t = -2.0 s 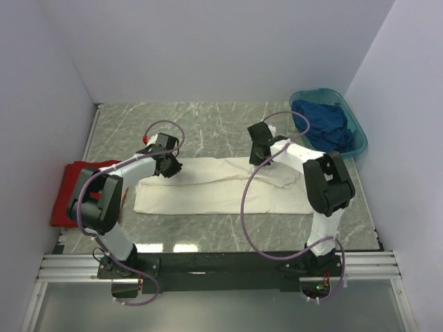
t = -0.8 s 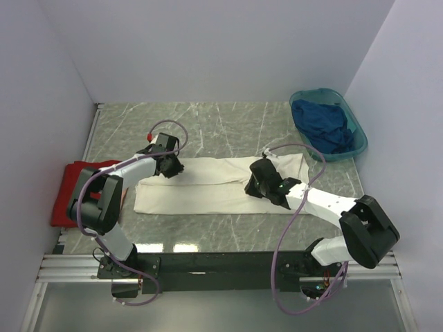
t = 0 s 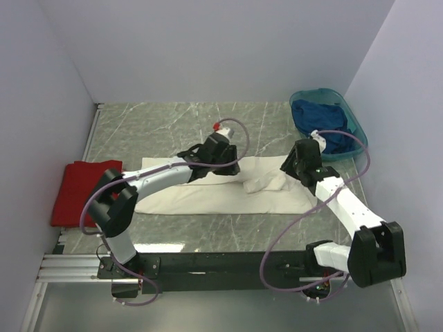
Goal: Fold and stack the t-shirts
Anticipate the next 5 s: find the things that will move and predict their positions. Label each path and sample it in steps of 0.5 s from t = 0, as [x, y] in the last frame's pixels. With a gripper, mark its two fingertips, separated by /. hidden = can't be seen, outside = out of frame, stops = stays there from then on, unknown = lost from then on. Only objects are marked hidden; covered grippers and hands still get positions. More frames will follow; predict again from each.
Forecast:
robot's left gripper: [230, 169]/[239, 170] [241, 181]/[251, 183] [244, 185]/[249, 186] [245, 186]/[245, 186] [240, 186]/[241, 186] [238, 184]/[239, 185] [230, 182]/[236, 183] [243, 170]/[247, 171] [250, 183]/[253, 184] [245, 190]/[248, 190] [245, 189]/[248, 189]
robot's right gripper: [283, 165]/[290, 169] [281, 168]/[288, 171] [281, 168]/[281, 168] [283, 175]/[283, 175] [285, 190]/[285, 190] [287, 197]/[287, 197] [283, 198]/[287, 200] [275, 207]/[279, 210] [272, 209]/[273, 210] [278, 206]/[278, 206] [281, 210]/[281, 211]

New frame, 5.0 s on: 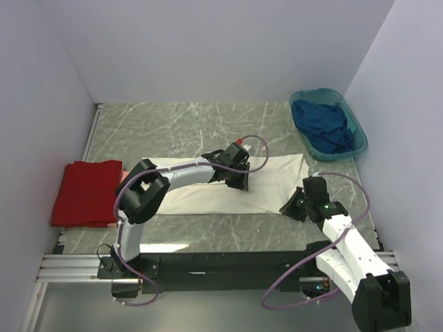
cream t-shirt: [226, 185] [226, 185] [226, 185] [221, 183] [214, 179] [211, 177] [211, 174] [216, 179] [218, 179] [218, 178] [226, 183]
robot's left gripper: [245, 189]/[248, 189] [213, 170]/[216, 169] [190, 183]/[192, 183] [183, 191]/[186, 190] [201, 206]/[204, 206] [200, 196]/[205, 195] [172, 211]/[172, 211] [189, 222]/[189, 222] [211, 212]/[212, 212] [201, 208]/[201, 208] [219, 224]/[219, 224]
robot's right gripper: [281, 210]/[282, 211] [276, 178]/[280, 181] [270, 180]/[274, 182] [264, 166]/[268, 168] [243, 144]/[247, 145] [238, 139]/[245, 139] [251, 133]/[259, 135] [252, 153]/[259, 155] [247, 136]/[254, 136] [245, 132]/[253, 134] [258, 132]/[266, 133]

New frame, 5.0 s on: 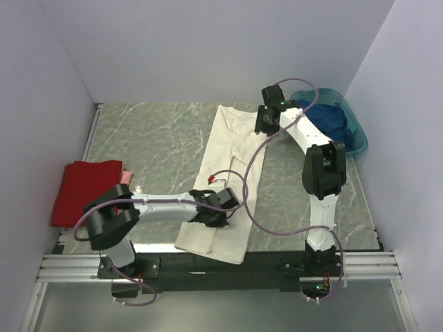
cream t-shirt: [227, 184] [235, 186] [233, 181] [232, 177] [232, 178] [232, 178] [231, 176] [229, 171] stops
robot's left gripper: [222, 225]/[222, 225] [232, 224]/[232, 224] [213, 202]/[213, 202] [215, 192]/[215, 192] [210, 199]/[211, 198] [208, 192]/[211, 191] [210, 155]/[212, 154] [209, 140]/[211, 139] [203, 135]/[207, 131] [189, 142]/[192, 139] [188, 214]/[195, 210]
robot's right gripper: [258, 134]/[267, 135] [254, 142]/[258, 143] [242, 134]/[246, 135] [234, 119]/[240, 123] [250, 137]/[258, 140] [255, 166]/[260, 168] [248, 152]/[252, 153] [235, 137]/[238, 138] [237, 134]/[240, 136] [250, 142]/[255, 144] [257, 210]/[262, 212]

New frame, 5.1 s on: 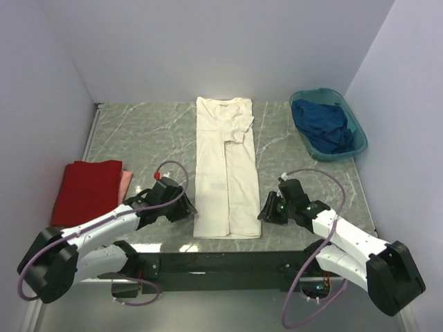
cream t-shirt: [226, 169] [226, 169] [226, 169] [226, 170] [226, 176] [226, 171] [226, 160] [225, 153] [225, 150] stops
robot's left gripper: [188, 215]/[196, 211] [190, 231]/[197, 228] [196, 235]/[202, 232] [195, 238]/[198, 236] [202, 248]/[202, 248] [202, 237]/[202, 237] [205, 182]/[205, 182] [204, 164]/[204, 164] [200, 153]/[200, 153] [198, 149]/[200, 148] [201, 142]/[203, 140]
robot's right gripper: [258, 217]/[263, 218] [254, 227]/[258, 229] [254, 232]/[258, 233] [257, 236]/[257, 236] [257, 244]/[257, 244] [259, 228]/[259, 228] [251, 178]/[251, 178] [253, 159]/[253, 159] [249, 147]/[249, 147] [252, 148]/[252, 148] [249, 140]/[253, 142]

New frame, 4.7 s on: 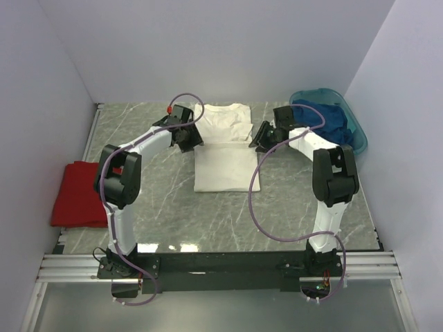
cream t-shirt: [225, 149] [225, 149] [225, 149] [224, 149] [224, 149] [223, 149] [223, 149] [223, 149] [223, 149] [223, 153] [224, 172]
robot's left gripper: [194, 149]/[203, 144] [219, 144]/[219, 144] [223, 150]/[223, 150] [216, 150]/[216, 149] [205, 151]/[206, 151] [199, 187]/[200, 187] [195, 190]/[196, 189] [188, 191]/[194, 188] [190, 192]/[194, 190] [192, 193]/[192, 193] [191, 217]/[191, 217]
robot's right gripper: [250, 146]/[255, 149] [234, 142]/[236, 143] [230, 147]/[232, 148] [243, 145]/[245, 146] [250, 148]/[252, 149] [248, 184]/[250, 185] [255, 188]/[257, 189] [256, 190]/[260, 192] [254, 190]/[256, 192] [256, 193]/[256, 193] [257, 220]/[257, 220]

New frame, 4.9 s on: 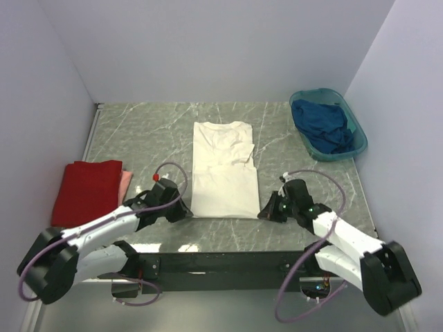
cream t-shirt: [224, 172] [224, 174] [224, 177] [224, 174] [224, 165] [223, 159] [222, 155] [221, 152] [221, 152] [221, 154] [222, 167]
robot's left gripper: [191, 213]/[191, 213] [186, 228]/[186, 228] [186, 222]/[186, 222] [190, 204]/[190, 204] [188, 171]/[188, 171] [192, 139]/[192, 139] [189, 130]/[189, 130] [188, 126]/[191, 124] [189, 132]/[191, 131] [209, 165]/[209, 165] [212, 174]/[212, 174]
robot's right gripper: [258, 215]/[258, 215] [259, 229]/[259, 229] [260, 223]/[260, 223] [260, 204]/[260, 204] [264, 173]/[264, 173] [262, 142]/[262, 142] [250, 126]/[250, 126] [252, 126]/[253, 127] [254, 132]/[254, 132] [239, 163]/[240, 163] [245, 172]/[246, 173]

